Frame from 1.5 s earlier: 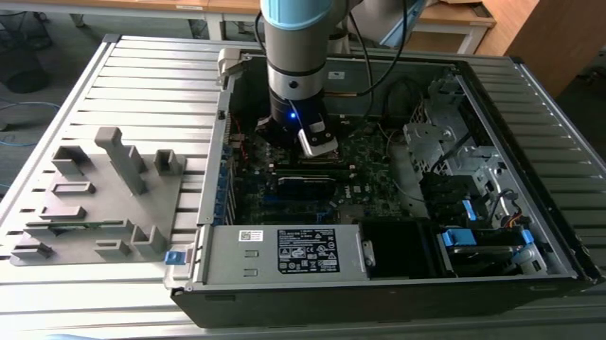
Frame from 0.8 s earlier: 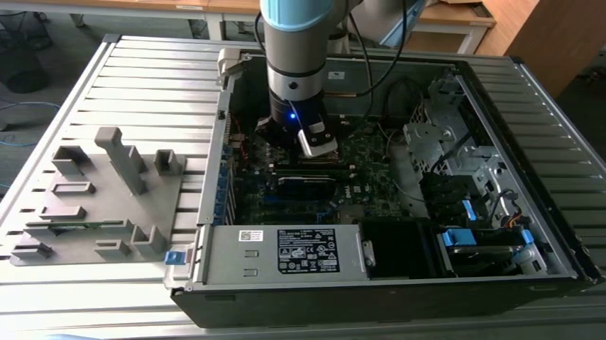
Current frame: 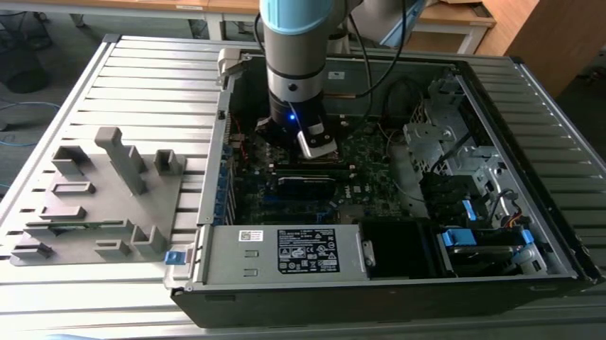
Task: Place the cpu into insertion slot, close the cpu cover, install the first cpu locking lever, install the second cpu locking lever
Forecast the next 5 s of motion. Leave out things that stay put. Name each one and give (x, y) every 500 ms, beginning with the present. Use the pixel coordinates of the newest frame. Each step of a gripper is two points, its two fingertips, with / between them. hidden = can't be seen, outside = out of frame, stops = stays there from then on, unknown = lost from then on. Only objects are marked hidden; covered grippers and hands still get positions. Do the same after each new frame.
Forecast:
gripper: (298, 156)/(298, 156) (298, 156)/(298, 156) (298, 156)/(297, 156) (296, 156)/(296, 156) (295, 156)/(295, 156) (295, 157)/(295, 157) (295, 157)/(295, 157) (295, 155)/(295, 155) (295, 150)/(295, 150) (296, 145)/(296, 145) (296, 145)/(296, 144)

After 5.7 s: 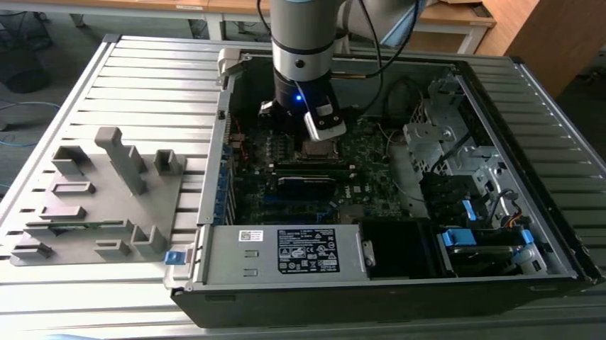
gripper: (301, 144)/(301, 144) (307, 144)/(307, 144) (313, 144)/(313, 144) (318, 144)/(318, 144) (320, 143)/(320, 143) (320, 139)/(320, 139) stops

